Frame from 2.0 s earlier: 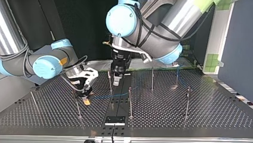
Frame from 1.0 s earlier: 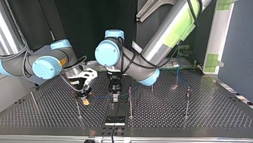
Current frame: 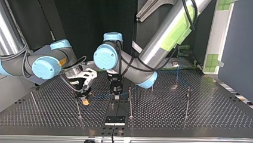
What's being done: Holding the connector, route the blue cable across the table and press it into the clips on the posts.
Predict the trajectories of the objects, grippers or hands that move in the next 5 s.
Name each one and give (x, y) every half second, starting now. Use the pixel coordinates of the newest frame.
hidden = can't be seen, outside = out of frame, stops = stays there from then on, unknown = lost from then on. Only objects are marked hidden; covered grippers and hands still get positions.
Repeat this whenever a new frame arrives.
blue cable: (145, 81) (144, 80) (144, 77) (142, 76) (141, 75) (141, 75) (141, 75) (141, 75) (140, 76) stops
robot's left gripper: (117, 99) (120, 92) (118, 85) (120, 80) (121, 70) (122, 66) (121, 70) (120, 76) (123, 82) (123, 80) (121, 76)
robot's right gripper: (89, 99) (90, 94) (93, 83) (92, 75) (92, 72) (94, 68) (93, 68) (91, 72) (89, 74) (85, 78) (83, 78)

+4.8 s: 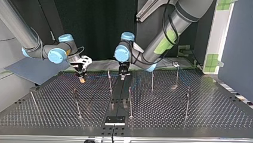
blue cable: (140, 77) (138, 77) (137, 77) (136, 77) (136, 77) (136, 77) (136, 77) stops
robot's left gripper: (123, 77) (116, 72) (107, 67) (101, 63) (101, 63) (97, 73) (97, 75) (98, 77) (100, 76) (98, 76) (96, 77)
robot's right gripper: (85, 78) (80, 77) (77, 77) (76, 77) (76, 78) (76, 78) (76, 78) (76, 78) (75, 78) (74, 80) (68, 84)

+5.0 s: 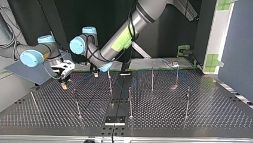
robot's left gripper: (96, 77) (89, 81) (84, 85) (86, 87) (83, 82) (89, 89) (90, 98) (92, 98) (92, 96) (90, 93) (87, 83)
robot's right gripper: (68, 84) (61, 87) (57, 91) (58, 93) (56, 93) (56, 91) (60, 92) (60, 94) stops

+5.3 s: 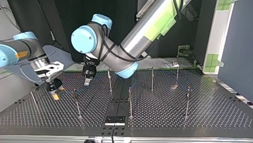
robot's left gripper: (87, 81) (96, 85) (109, 87) (116, 84) (116, 75) (116, 65) (121, 55) (128, 46) (131, 42) stops

